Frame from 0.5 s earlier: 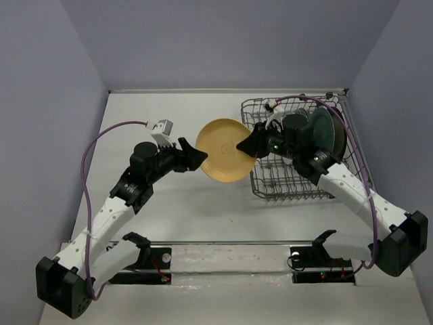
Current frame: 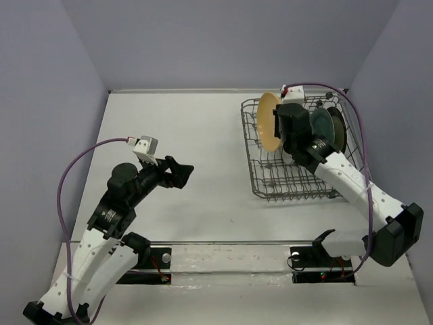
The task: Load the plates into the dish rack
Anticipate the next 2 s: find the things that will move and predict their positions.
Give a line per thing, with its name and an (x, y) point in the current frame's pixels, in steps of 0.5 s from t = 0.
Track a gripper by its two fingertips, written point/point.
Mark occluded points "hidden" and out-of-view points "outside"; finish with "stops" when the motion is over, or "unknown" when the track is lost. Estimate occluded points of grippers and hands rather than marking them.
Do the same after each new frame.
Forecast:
yellow plate: (269, 122) (276, 131) (274, 136) (272, 139) (272, 139)
robot's right gripper: (282, 119)/(285, 119) (288, 126)/(291, 125) (281, 133)/(284, 132) (273, 140)/(286, 139) (269, 127)/(291, 127)

